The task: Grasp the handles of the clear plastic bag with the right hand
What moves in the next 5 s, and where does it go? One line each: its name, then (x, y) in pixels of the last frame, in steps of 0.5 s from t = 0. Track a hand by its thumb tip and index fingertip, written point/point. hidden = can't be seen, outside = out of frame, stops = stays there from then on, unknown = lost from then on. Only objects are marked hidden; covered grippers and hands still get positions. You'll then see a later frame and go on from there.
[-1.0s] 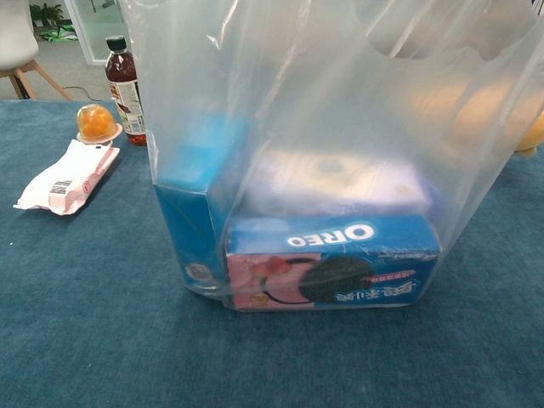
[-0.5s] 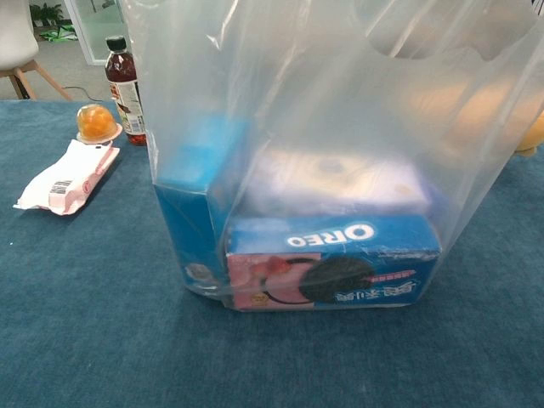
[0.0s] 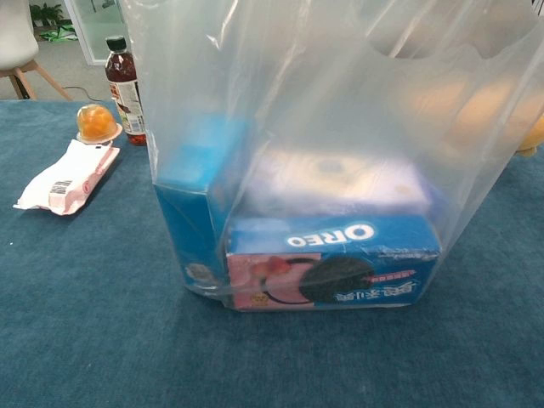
clear plastic bag of groceries: (320, 141) (320, 141) (313, 146) (306, 150) (295, 147) (291, 145) (277, 143) (282, 145) (281, 149) (279, 144) (302, 137)
right robot hand: outside (473, 29)/(403, 17) (483, 61)/(381, 39) (441, 62)/(338, 39) (409, 17)/(306, 11) outside outside outside outside outside outside

